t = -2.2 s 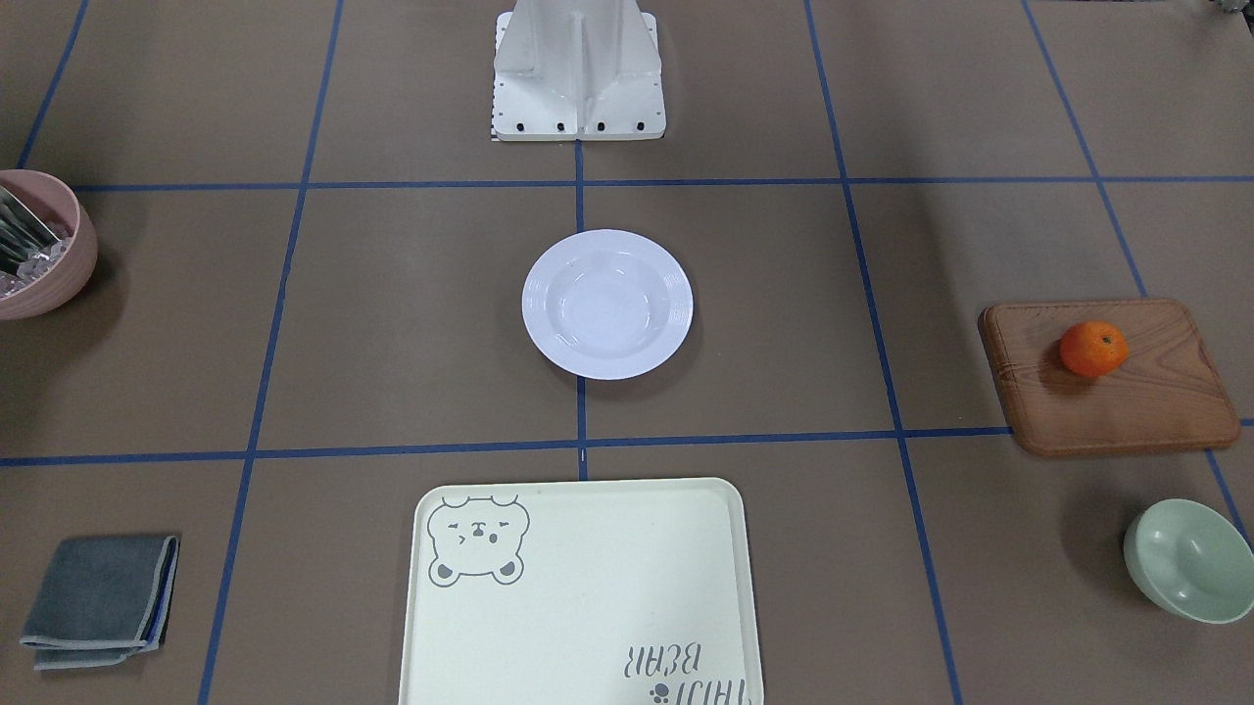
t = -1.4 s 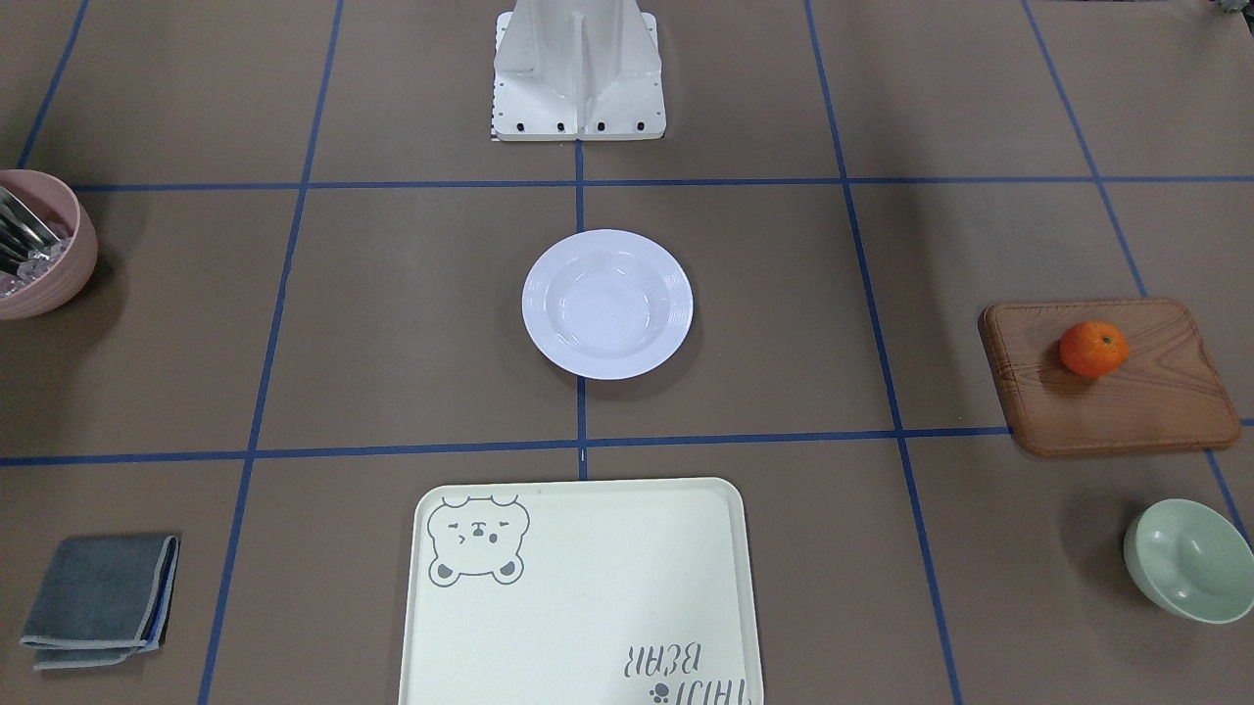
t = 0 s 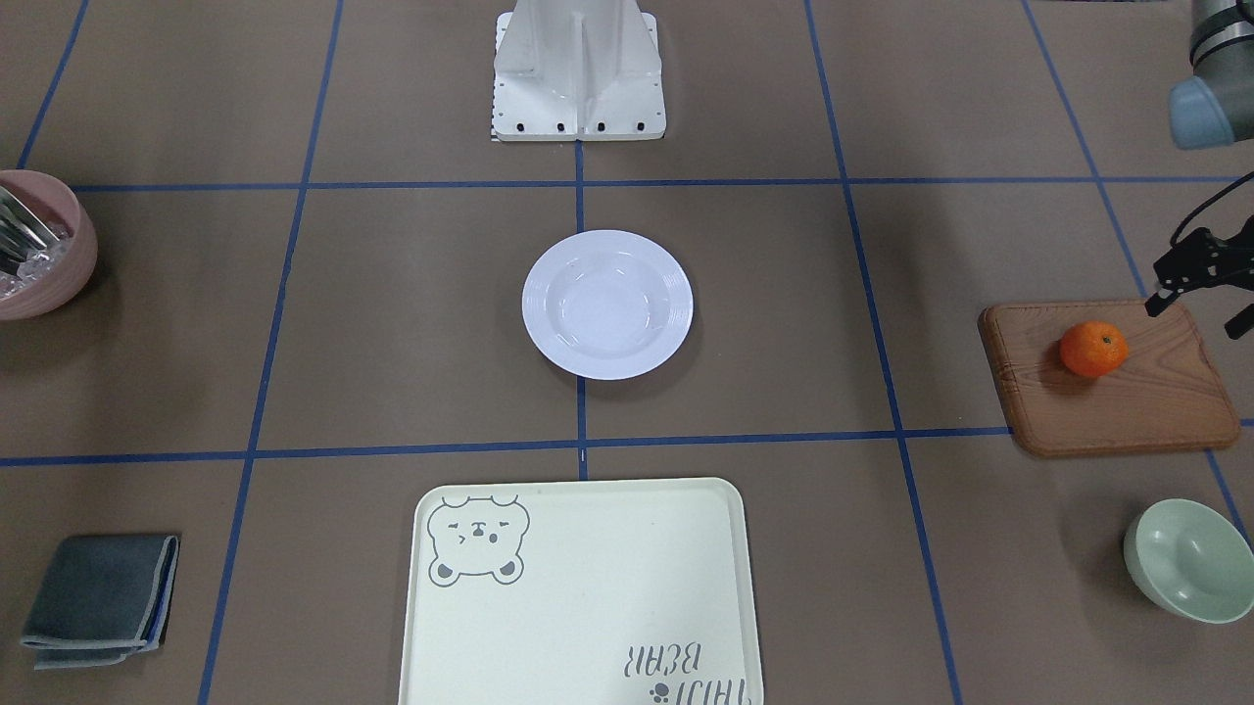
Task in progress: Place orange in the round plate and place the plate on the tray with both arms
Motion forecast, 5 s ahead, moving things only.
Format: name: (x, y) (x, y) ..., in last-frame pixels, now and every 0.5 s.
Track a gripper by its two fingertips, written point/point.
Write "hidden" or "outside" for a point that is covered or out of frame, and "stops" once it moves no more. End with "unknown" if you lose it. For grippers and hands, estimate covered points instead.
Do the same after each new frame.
orange: (1093, 349) (1093, 349) (1093, 349) (1087, 349) (1063, 355) (994, 376) (891, 387) (717, 360) (659, 325) (601, 290) (585, 284)
robot's left gripper: (1230, 334)/(1154, 313) (1167, 337)/(1100, 322) (1137, 350)/(1072, 338) (1120, 360)/(1055, 349) (1090, 365)/(1040, 355) (1057, 380)/(1005, 366) (902, 408)/(850, 399) (705, 365)/(652, 363) (622, 307)/(571, 303) (609, 290)/(559, 285) (616, 287)/(551, 279)
robot's right gripper: outside (20, 348)/outside (21, 346)/outside (20, 346)/outside (20, 346)/outside (20, 346)/outside (21, 346)/outside (27, 347)/outside stops

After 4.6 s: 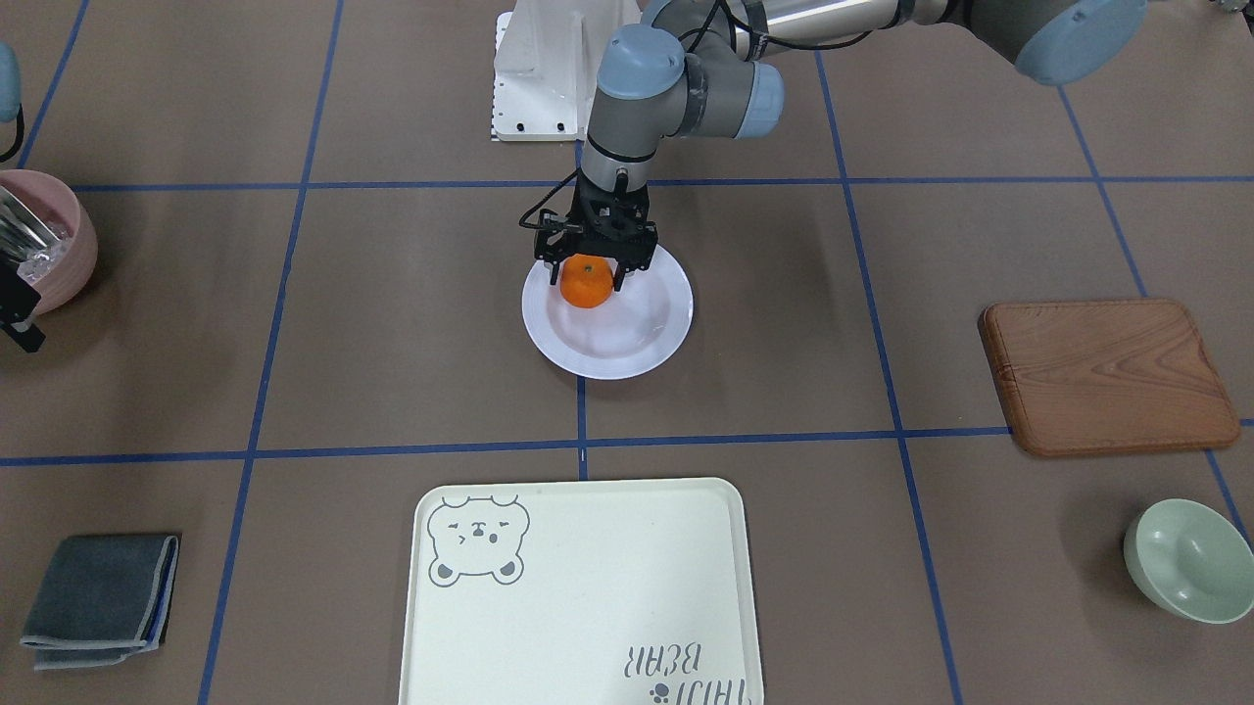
robot's left gripper: (610, 290)/(558, 284) (618, 286)/(552, 278) (744, 302)/(669, 290) (1034, 373)/(942, 357) outside outside outside stops
robot's right gripper: (34, 347)/outside (38, 346)/outside (131, 326)/(44, 359) (274, 291)/(205, 325) (425, 271)/(366, 289) (517, 242)/(466, 247) (557, 238)/(511, 236) (555, 254)/(526, 252) (550, 268)/(528, 266) (555, 275)/(532, 273) (561, 279)/(540, 277)

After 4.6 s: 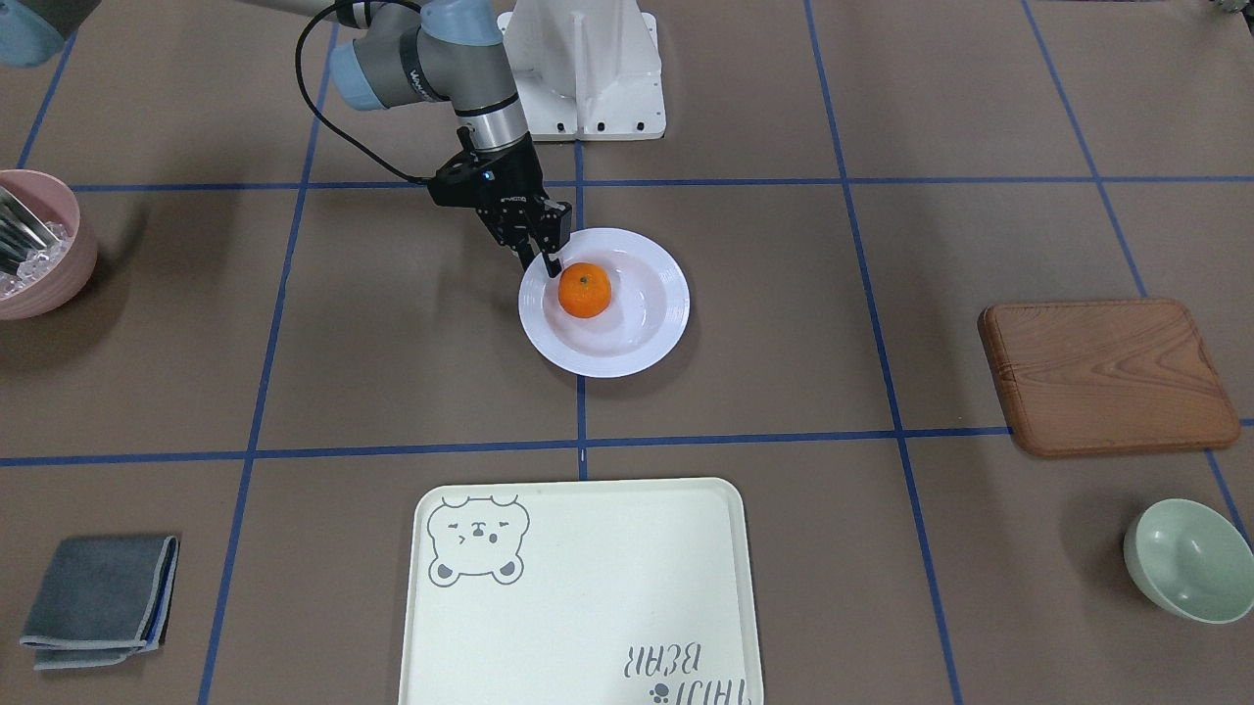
orange: (584, 290) (590, 293) (596, 295) (601, 297) (602, 294) (612, 293) (620, 297) (623, 319) (627, 342) (616, 368) (607, 406)
white round plate: (604, 302) (610, 304) (616, 307) (621, 309) (623, 304) (632, 304) (636, 305) (622, 315) (609, 324) (592, 347) (580, 385)
robot's right gripper: (555, 277)/(533, 275) (563, 280)/(542, 278) (564, 286)/(544, 283) (573, 286)/(552, 283) (575, 290)/(557, 287) (587, 283)/(572, 282) (579, 278)/(569, 277) (564, 289)/(560, 289) (557, 293)/(554, 292) (550, 297)/(548, 297) (518, 347)/(516, 346)

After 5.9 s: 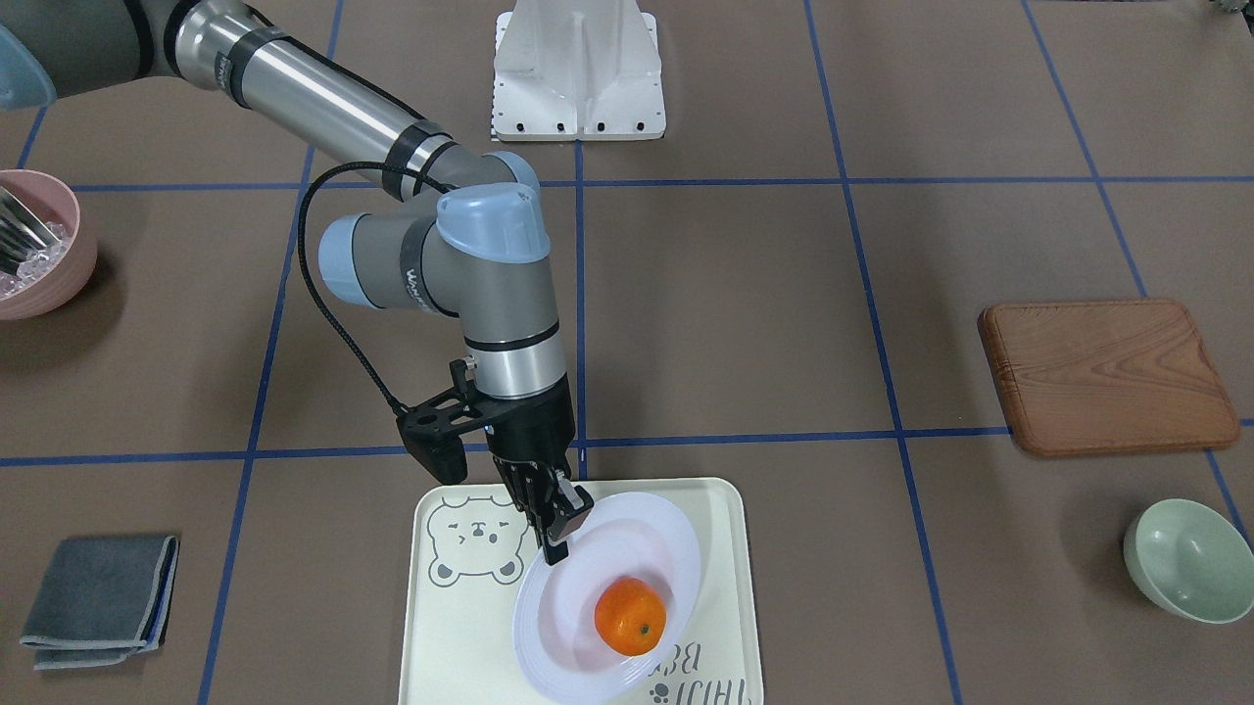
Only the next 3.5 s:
orange: (629, 615) (632, 645) stops
robot's right gripper: (555, 560)/(552, 557) (547, 582)/(538, 575) (548, 552)/(485, 526) (383, 541)/(296, 530) (51, 490)/outside outside outside outside

